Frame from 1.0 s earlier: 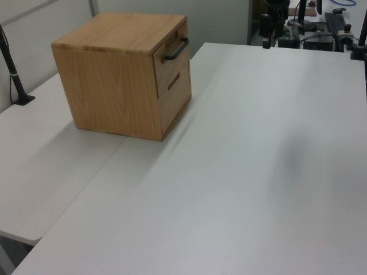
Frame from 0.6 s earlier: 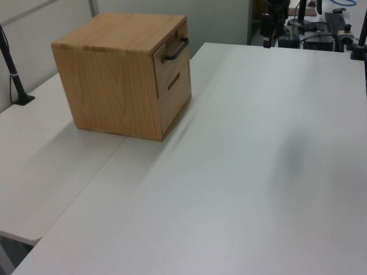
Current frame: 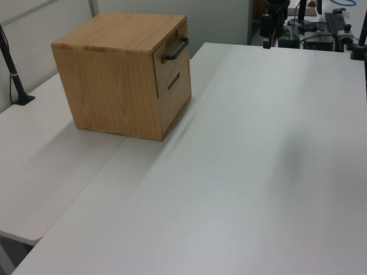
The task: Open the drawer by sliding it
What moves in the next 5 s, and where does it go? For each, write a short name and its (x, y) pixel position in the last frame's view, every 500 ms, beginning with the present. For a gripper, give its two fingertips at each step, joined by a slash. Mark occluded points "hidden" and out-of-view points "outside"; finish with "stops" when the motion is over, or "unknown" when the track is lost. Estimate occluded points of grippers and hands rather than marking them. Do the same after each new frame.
wooden drawer with black handle: (171, 58) (171, 58) (171, 58) (171, 58) (171, 58) (171, 58) (173, 58) (184, 61) (193, 63) (198, 65) (201, 65)
gripper: (278, 37)/(267, 48) (262, 46)/(246, 51) (225, 48)/(203, 37) (201, 54)/(184, 40) (187, 51)/(175, 40) (183, 50)/(178, 47) (185, 50)/(181, 47) (207, 52)/(203, 49) (230, 54)/(226, 52) (237, 56)/(232, 54) (247, 61)/(236, 58)

